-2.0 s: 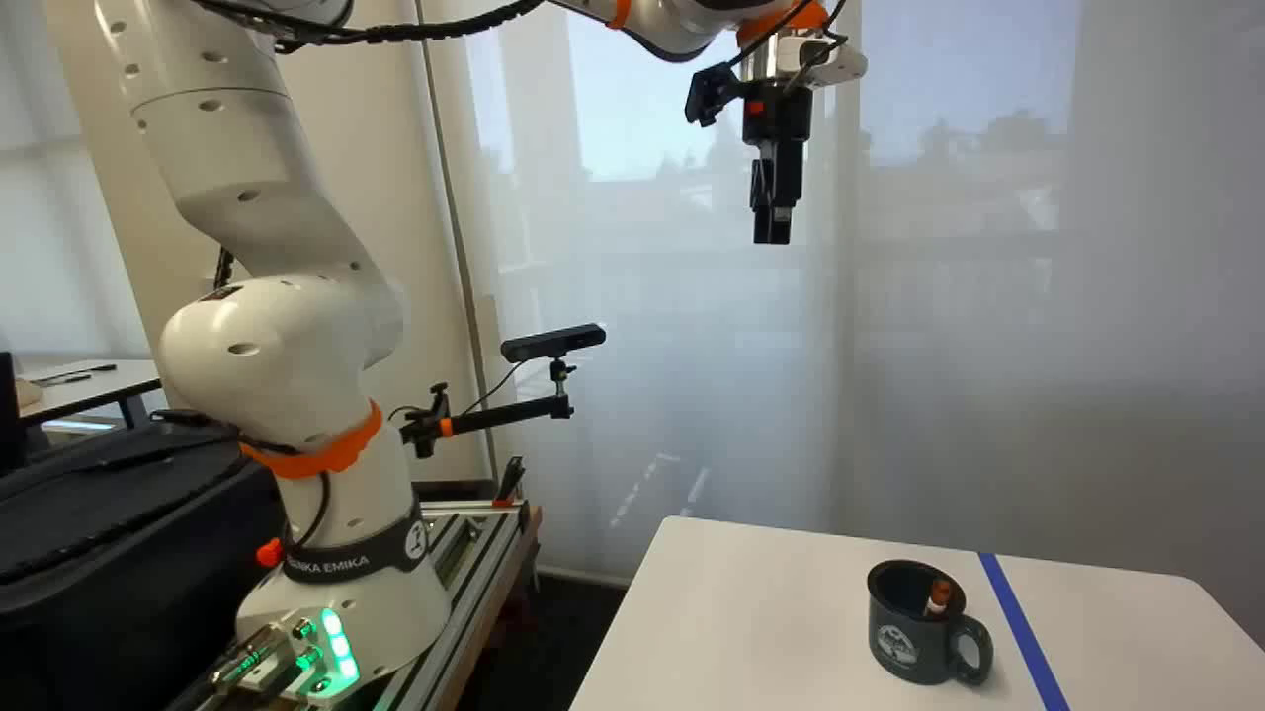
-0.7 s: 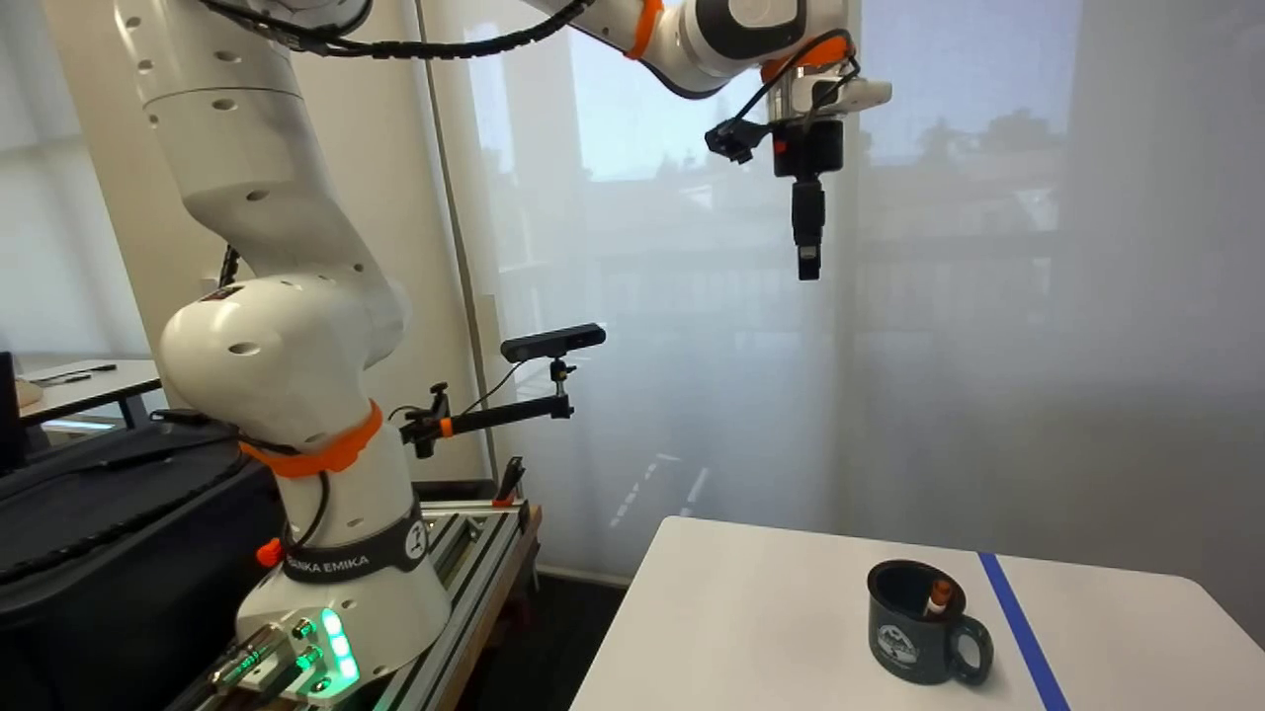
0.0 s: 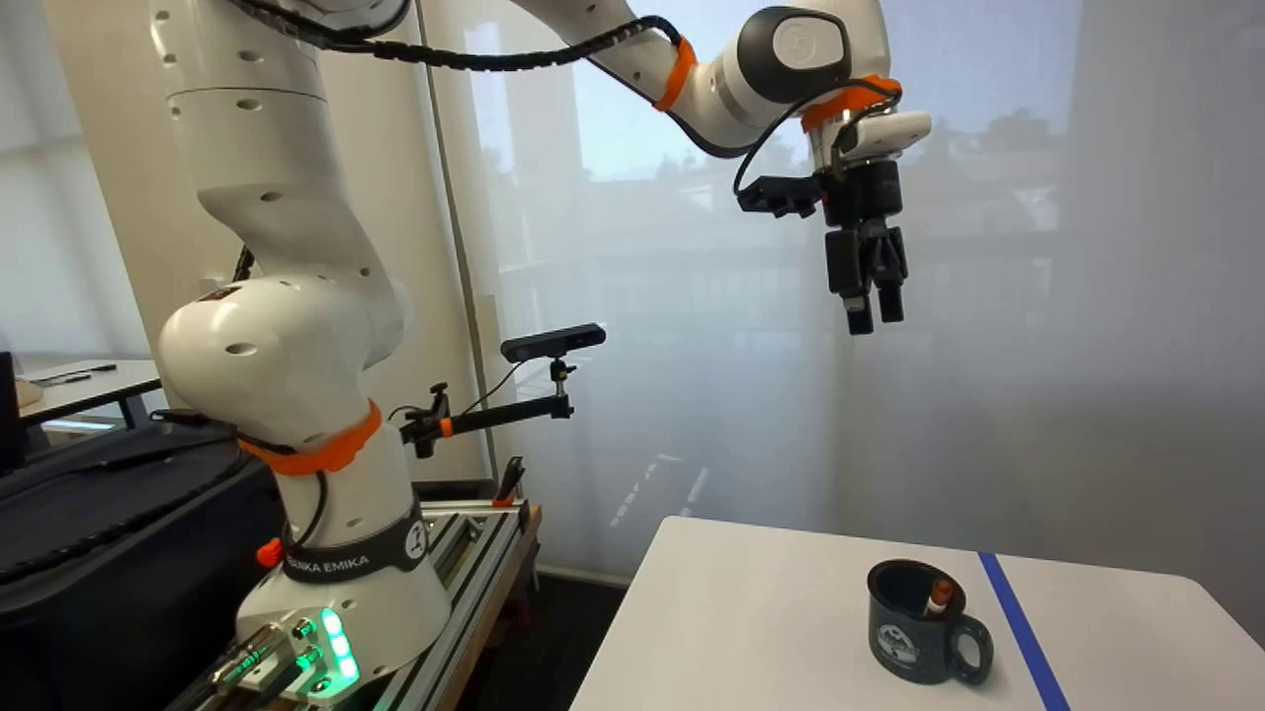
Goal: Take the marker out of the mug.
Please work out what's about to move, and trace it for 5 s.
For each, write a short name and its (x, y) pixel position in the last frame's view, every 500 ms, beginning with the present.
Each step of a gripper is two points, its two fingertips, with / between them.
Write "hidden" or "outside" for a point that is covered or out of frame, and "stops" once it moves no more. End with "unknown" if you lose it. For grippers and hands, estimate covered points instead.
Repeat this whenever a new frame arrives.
gripper: (867, 333)/(895, 322) (878, 398)/(918, 388) (872, 446)/(910, 435) (873, 451)/(912, 439) (859, 483)/(913, 464) (884, 509)/(949, 481) (890, 544)/(959, 519) (900, 575)/(968, 552) (904, 585)/(970, 564) (916, 603)/(983, 583) (912, 611)/(976, 591)

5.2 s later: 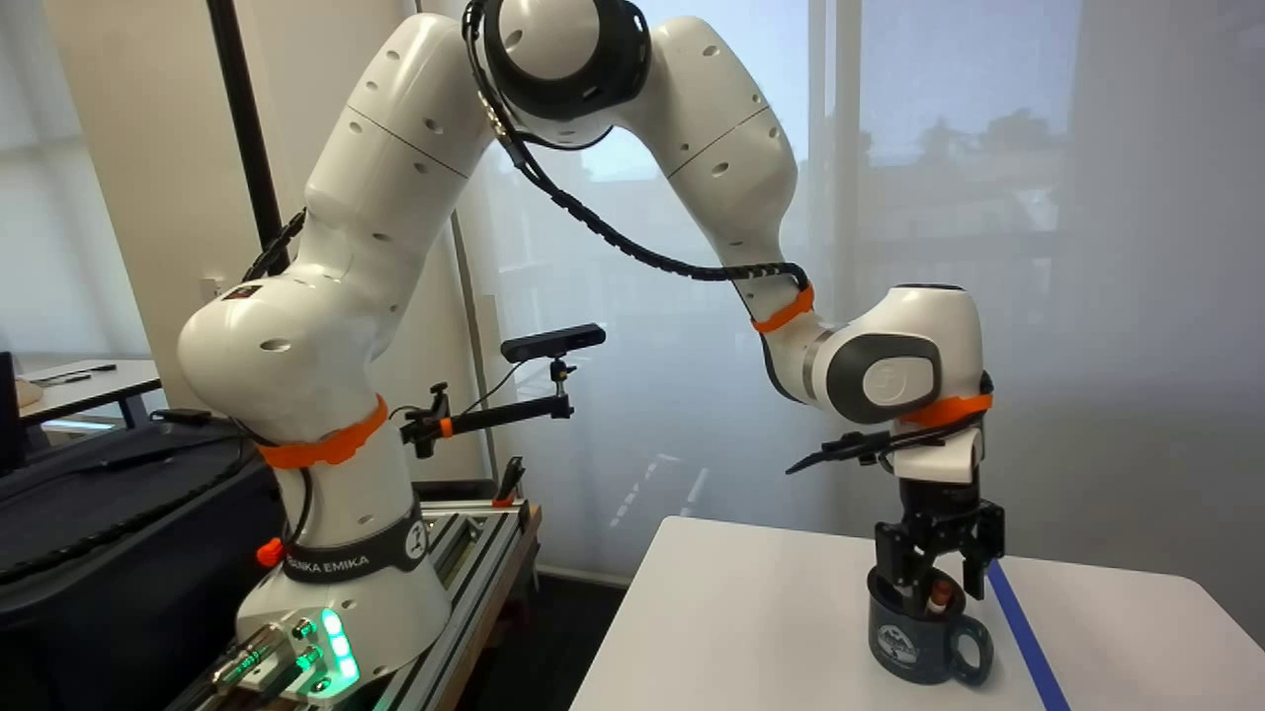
red-capped marker: (931, 618) (938, 607) (944, 595) (971, 586) (1012, 580) (1061, 648) (1101, 701) hidden hidden hidden hidden
gripper: (915, 611)/(973, 594) (937, 611)/(956, 605) (945, 599)/(959, 595) (968, 554)/(983, 549) (1011, 565)/(1029, 561) (1065, 636)/(1087, 632) outside outside outside outside outside

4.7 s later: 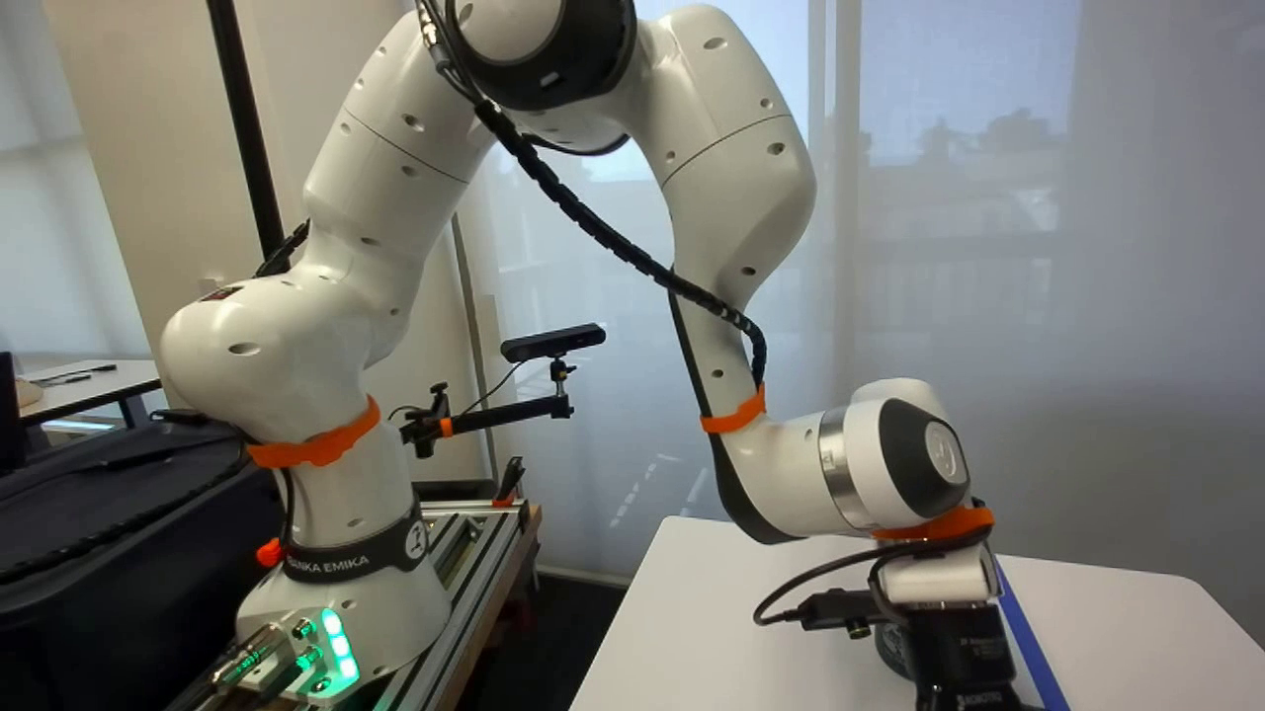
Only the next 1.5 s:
gripper: outside outside outside (954, 643)/(1057, 633)

